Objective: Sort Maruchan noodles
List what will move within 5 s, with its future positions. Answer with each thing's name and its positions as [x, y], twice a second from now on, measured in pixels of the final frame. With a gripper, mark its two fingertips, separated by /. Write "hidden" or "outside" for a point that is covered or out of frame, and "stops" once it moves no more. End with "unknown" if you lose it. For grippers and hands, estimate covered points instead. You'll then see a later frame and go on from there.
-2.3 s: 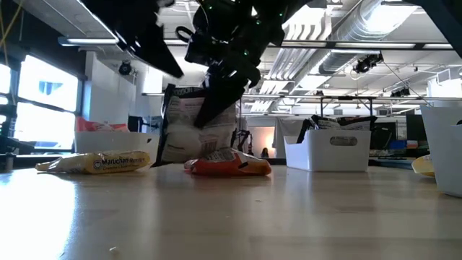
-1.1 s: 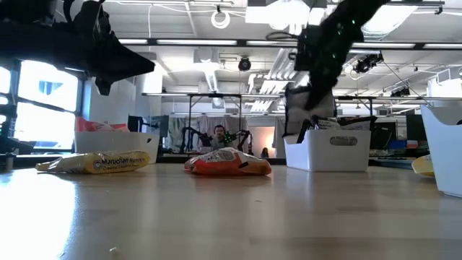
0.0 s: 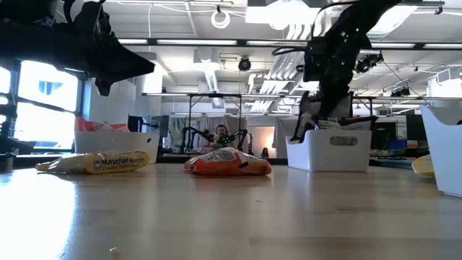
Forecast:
black and white noodle packet: [321, 118] [325, 126] [332, 123] [331, 129] [330, 129] [329, 127] [327, 130] [324, 130] stops
robot's left gripper: [155, 68]/[155, 66] [155, 68]/[155, 66] [154, 68]/[155, 67] [154, 70]/[154, 69] [154, 73]/[154, 71] [153, 75]/[153, 74] stops
robot's right gripper: [320, 119]/[320, 119] [323, 134]/[323, 134] [329, 127]/[329, 127] [331, 140]/[331, 140] [326, 140]/[326, 141] [316, 120]/[316, 122] [316, 138]/[316, 138] [308, 129]/[308, 131] [315, 128]/[315, 128] [317, 145]/[317, 145] [314, 144]/[315, 145]

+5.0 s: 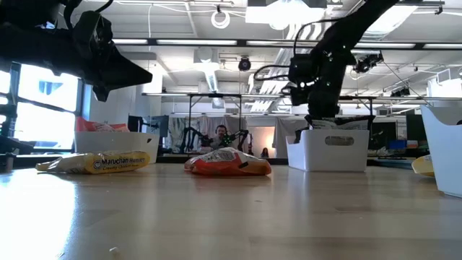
yellow Maruchan noodle packet: [440, 165] [440, 165] [440, 165] [440, 165] [440, 165] [440, 165] [440, 165] [430, 166] [374, 165] [342, 164] [356, 163]
robot's left gripper: [152, 78]/[153, 77] [151, 82]/[152, 81] [152, 81]/[152, 80] [175, 94]/[174, 92] [186, 130]/[186, 129] [145, 140]/[146, 141] [148, 144]/[148, 144] [168, 140]/[168, 139] [228, 126]/[229, 122] [278, 157]/[283, 157] [308, 172]/[311, 175]
robot's right gripper: [314, 144]/[315, 145] [302, 106]/[303, 109] [301, 89]/[301, 90] [302, 64]/[302, 64] [305, 72]/[305, 72] [306, 96]/[306, 96] [338, 124]/[338, 124] outside [370, 156]/[370, 156] [327, 132]/[327, 132] [317, 124]/[317, 124]

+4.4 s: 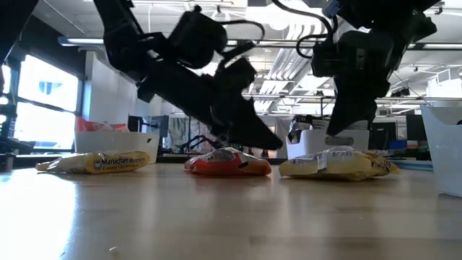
yellow Maruchan noodle packet: [339, 164] [353, 164] [363, 157] [362, 145] [345, 140] [344, 139] [347, 141] [343, 146] [324, 135] [316, 126] [313, 123]
robot's left gripper: [275, 148]/[280, 146] [303, 171]/[308, 175] [319, 142]/[319, 142] [321, 120]/[321, 119] [328, 106]/[328, 106] [329, 108]/[329, 108] [337, 108]/[337, 108] [334, 128]/[334, 128] [295, 99]/[295, 99] [295, 74]/[295, 74] [295, 72]/[295, 72]
robot's right gripper: [328, 132]/[328, 132] [319, 126]/[319, 126] [331, 91]/[331, 91] [358, 106]/[361, 115] [345, 138]/[355, 138] [349, 102]/[359, 104] [337, 88]/[354, 97] [348, 76]/[330, 91] [353, 63]/[340, 82] [318, 82]/[304, 96] [316, 82]/[292, 106]

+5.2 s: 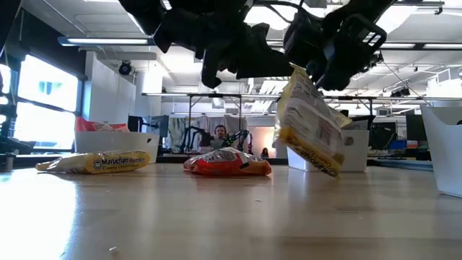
yellow Maruchan noodle packet: [311, 123] [307, 124] [331, 103] [399, 48] [406, 23] [322, 43] [237, 64] [223, 47] [210, 30] [206, 39] [218, 54]
robot's left gripper: [293, 72]/[293, 72] [292, 75]/[292, 75] [263, 64]/[263, 64] [219, 54]/[219, 54] [216, 63]/[216, 63] [217, 61]/[216, 61] [210, 44]/[212, 44] [194, 16]/[202, 25] [197, 23]/[204, 36] [204, 29]/[205, 32] [203, 27]/[203, 28]
robot's right gripper: [324, 86]/[300, 114] [322, 103]/[311, 119] [312, 110]/[309, 114] [355, 24]/[353, 29] outside [417, 7]/[416, 13] [238, 54]/[241, 57] [213, 39]/[214, 43] [210, 23]/[211, 27] [209, 25]/[210, 33] [241, 28]/[246, 49]

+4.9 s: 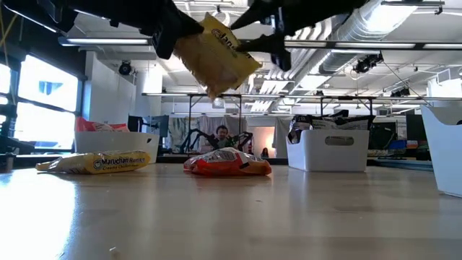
yellow Maruchan noodle packet: [217, 55] [226, 53] [218, 59] [225, 54] [293, 40] [360, 26] [416, 13] [455, 1] hidden hidden hidden
white plastic bin: [447, 149] [447, 149] [447, 149] [447, 149] [447, 149] [447, 149] [447, 149] [447, 149] [455, 142] stops
robot's left gripper: [202, 28]/[202, 28] [217, 27]/[217, 27] [218, 29]/[218, 29] [211, 23]/[211, 23] [194, 29]/[196, 26] [191, 42]/[192, 40] [192, 43]/[192, 42] [192, 44]/[192, 42] [192, 45]/[192, 43] stops
robot's right gripper: [228, 26]/[233, 46] [259, 31]/[258, 51] [222, 43]/[225, 64] [213, 50]/[215, 60] [221, 36]/[222, 39] [289, 10]/[289, 13] outside outside outside outside outside

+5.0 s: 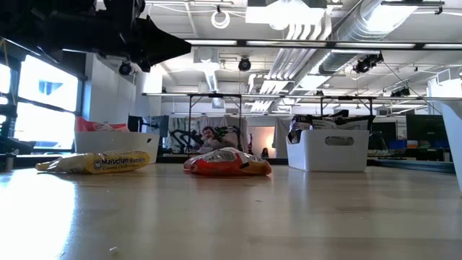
red-orange noodle packet: [227, 162] [227, 162] [233, 162] [240, 162] [252, 142] [250, 134] [245, 127] [243, 90] [235, 53] [221, 14] [219, 10]
robot's left gripper: [192, 48]/[192, 47] [192, 69]/[192, 66] [198, 139]/[199, 139] [222, 166]/[222, 169] [238, 125]/[238, 125] [242, 111]/[242, 111] [245, 99]/[245, 99] [230, 39]/[229, 29] [199, 45]/[200, 36] [209, 21]/outside [215, 14]/outside
robot's right gripper: outside [325, 49]/[325, 49] [275, 81]/[273, 85] [271, 86]/[268, 94] [275, 115]/[272, 118] [268, 140]/[270, 131] [255, 135]/[258, 131] [252, 101]/[253, 99] [245, 61]/[247, 57] [230, 19]/[232, 16] [229, 20]/[230, 17]

